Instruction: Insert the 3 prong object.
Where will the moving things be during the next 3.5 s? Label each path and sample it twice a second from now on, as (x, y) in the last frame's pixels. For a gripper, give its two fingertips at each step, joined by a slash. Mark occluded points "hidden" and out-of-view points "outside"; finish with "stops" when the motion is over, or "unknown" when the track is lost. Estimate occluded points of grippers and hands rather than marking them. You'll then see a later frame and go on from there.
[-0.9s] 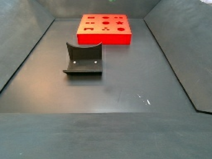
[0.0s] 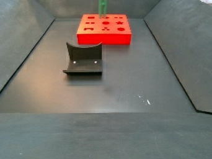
green three-prong peg: (103, 7) (102, 9) (102, 10) (101, 11) (103, 12) (105, 13) (105, 15) (105, 18)
robot gripper: outside outside outside outside outside (100, 1)/(109, 2) (100, 6)/(109, 7) (100, 12)/(110, 13)

